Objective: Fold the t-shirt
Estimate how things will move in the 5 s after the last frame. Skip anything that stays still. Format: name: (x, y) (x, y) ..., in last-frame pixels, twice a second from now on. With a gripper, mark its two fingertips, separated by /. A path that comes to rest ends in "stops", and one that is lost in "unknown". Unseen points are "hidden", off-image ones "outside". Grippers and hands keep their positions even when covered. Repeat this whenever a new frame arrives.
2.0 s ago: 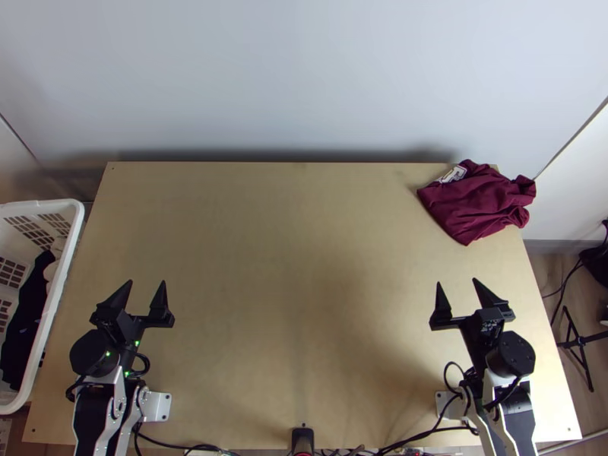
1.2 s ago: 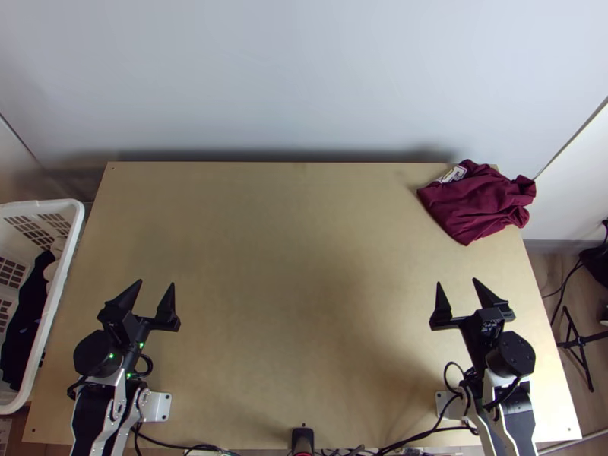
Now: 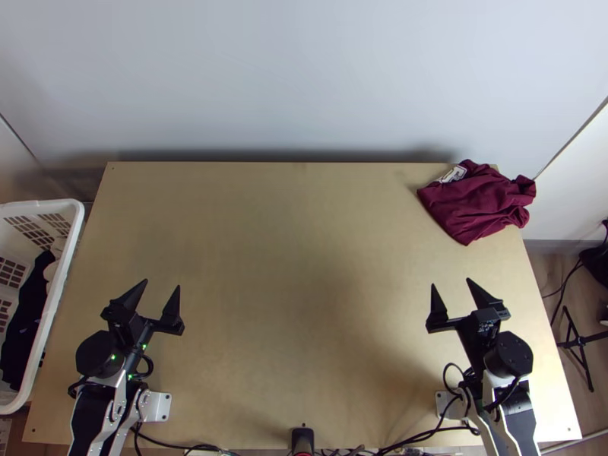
robot's left gripper: (152, 283)/(185, 290) (153, 283)/(186, 290) (137, 270)/(173, 277) (111, 224)/(151, 228) (91, 140)/(134, 139) (109, 110)/(147, 105) (63, 135)/(98, 124) (0, 202)/(31, 185) (3, 249)/(29, 230) (16, 263)/(40, 245) (40, 278)/(62, 261)
robot's right gripper: (429, 285)/(467, 278) (429, 283)/(467, 276) (439, 260)/(479, 253) (454, 196)/(500, 189) (435, 136)/(479, 130) (416, 127)/(456, 121) (401, 143)/(440, 136) (392, 172)/(430, 162) (390, 183)/(427, 172) (391, 188)/(429, 176) (393, 189)/(431, 176)

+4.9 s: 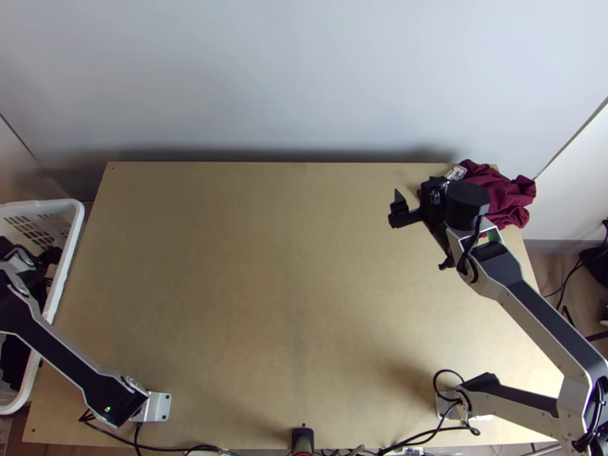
cream t-shirt: (49, 272) hidden (21, 268) (21, 242) (50, 213) (110, 202) (213, 226) (290, 248) (312, 262) (319, 264) (319, 264)
robot's left gripper: (35, 275)/(58, 258) (53, 274)/(54, 272) (3, 235)/(3, 235) outside outside (113, 158)/(113, 158) (235, 196)/(235, 196) (318, 210)/(318, 210) (370, 216)/(380, 225) (339, 180)/(366, 201) (274, 186)/(303, 206)
robot's right gripper: (393, 189)/(431, 176) (393, 189)/(431, 175) (392, 196)/(429, 183) (394, 201)/(431, 189) (399, 209)/(437, 197) (408, 218)/(446, 208) (418, 230)/(456, 222) (425, 237)/(463, 232) (439, 248)/(477, 247) (441, 250)/(479, 249) (408, 261)/(443, 254)

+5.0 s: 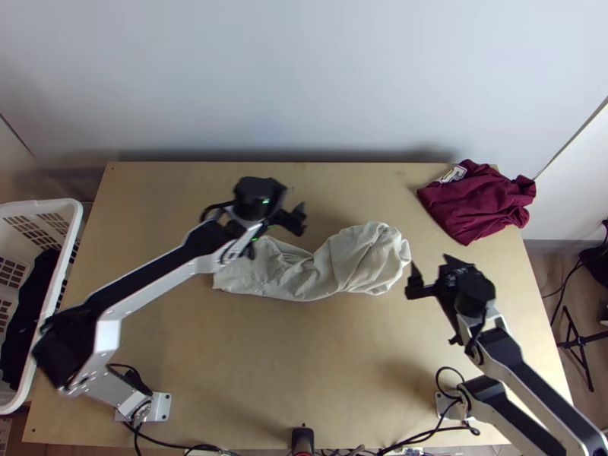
cream t-shirt: (319, 264) (319, 264) (319, 265) (332, 248) (345, 232) (350, 226) stops
robot's left gripper: (274, 186)/(303, 206) (241, 197)/(272, 213) (233, 203)/(264, 217) (224, 201)/(256, 213) (220, 201)/(252, 213) (217, 206)/(249, 217) (217, 208)/(248, 219) (217, 208)/(248, 219) (210, 209)/(242, 218) stops
robot's right gripper: (408, 261)/(443, 254) (381, 270)/(411, 258) (375, 276)/(379, 274) (382, 247)/(382, 247) (399, 167)/(399, 167) (368, 186)/(397, 177) (389, 225)/(422, 216) (404, 231)/(435, 223) (397, 222)/(426, 214) (402, 220)/(415, 216) (416, 202)/(416, 202)

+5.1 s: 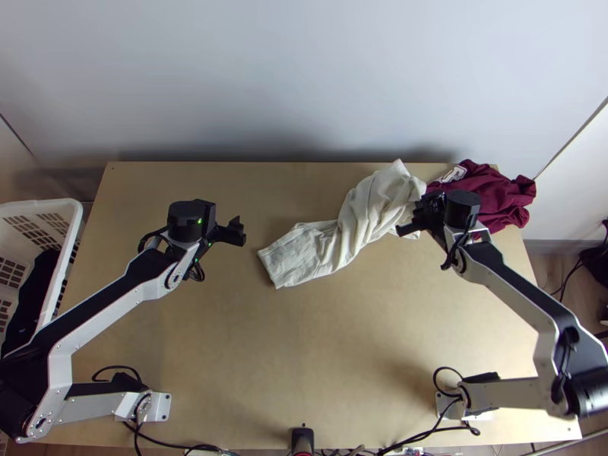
cream t-shirt: (351, 225) (348, 225) (367, 204) (387, 183) (395, 187) (394, 185) (395, 185) (398, 187) (363, 194) (290, 195) (226, 223)
robot's left gripper: (208, 209)/(240, 218) (208, 209)/(240, 218) (206, 208)/(238, 218) (200, 203)/(234, 212) (249, 223)/(280, 240) (322, 271)/(347, 298) (355, 277)/(378, 302) (371, 279)/(371, 279) (307, 191)/(307, 191) (227, 133)/(227, 133) (208, 124)/(208, 124)
robot's right gripper: (416, 200)/(416, 200) (416, 168)/(416, 168) (409, 128)/(410, 128) (431, 77)/(432, 77) (434, 63)/(435, 63) (442, 64)/(442, 64) (444, 67)/(445, 67) (458, 74)/(458, 73) (442, 95)/(443, 95) (386, 137)/(397, 133) (358, 194)/(398, 176)

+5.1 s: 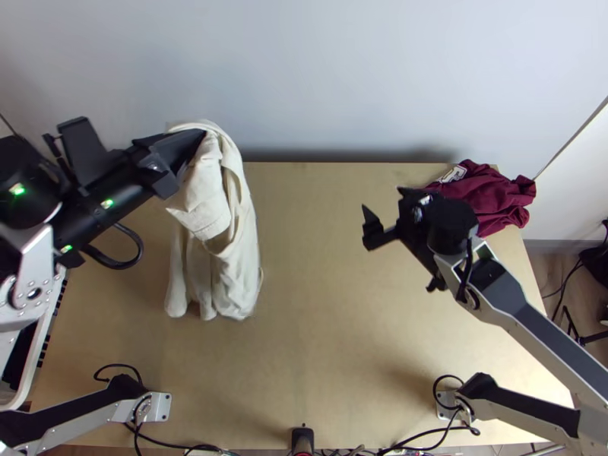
cream t-shirt: (214, 230) (239, 243) (252, 251) (260, 254) (274, 249) (288, 243) (297, 245) (297, 250) (289, 249) (295, 249) (304, 250)
robot's left gripper: (213, 126)/(213, 126) (241, 156)/(241, 156) (275, 184)/(275, 184) (319, 186)/(319, 186) (342, 172)/(342, 172) (356, 158)/(356, 158) (361, 167)/(361, 167) (360, 178)/(360, 178) (317, 172)/(334, 165) (309, 205)/(339, 201) (267, 255)/(295, 270)
robot's right gripper: (360, 204)/(399, 186) (365, 207)/(405, 188) (354, 224)/(390, 209) (353, 240)/(386, 227) (355, 249)/(387, 236) (346, 248)/(377, 232) (341, 236)/(369, 221) (359, 219)/(361, 218) (369, 212)/(369, 212) (385, 185)/(386, 185) (396, 172)/(396, 172)

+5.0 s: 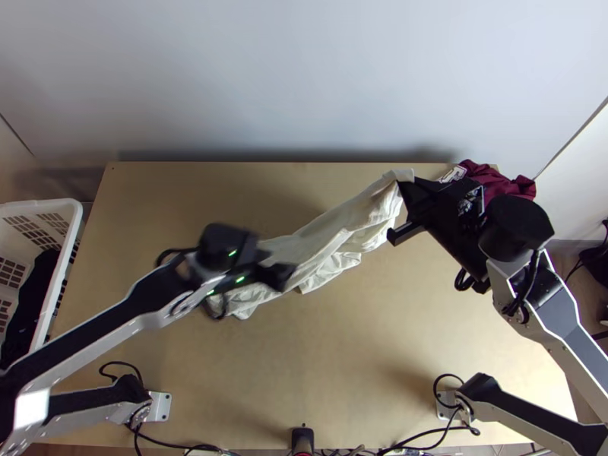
robot's left gripper: (267, 255)/(295, 270) (220, 284)/(242, 310) (231, 310)/(247, 341) (235, 297)/(251, 326) (243, 308)/(243, 308) (241, 305)/(249, 320) (236, 299)/(248, 321) (240, 291)/(243, 296) (222, 255)/(227, 261) (229, 299)/(243, 321) (229, 304)/(242, 326)
robot's right gripper: (396, 172)/(396, 172) (388, 169)/(388, 169) (383, 169)/(384, 168) (381, 169)/(382, 169) (377, 167)/(378, 167) (378, 167)/(378, 166) (378, 165)/(379, 165) (376, 168)/(376, 167) (386, 157)/(386, 157) stops

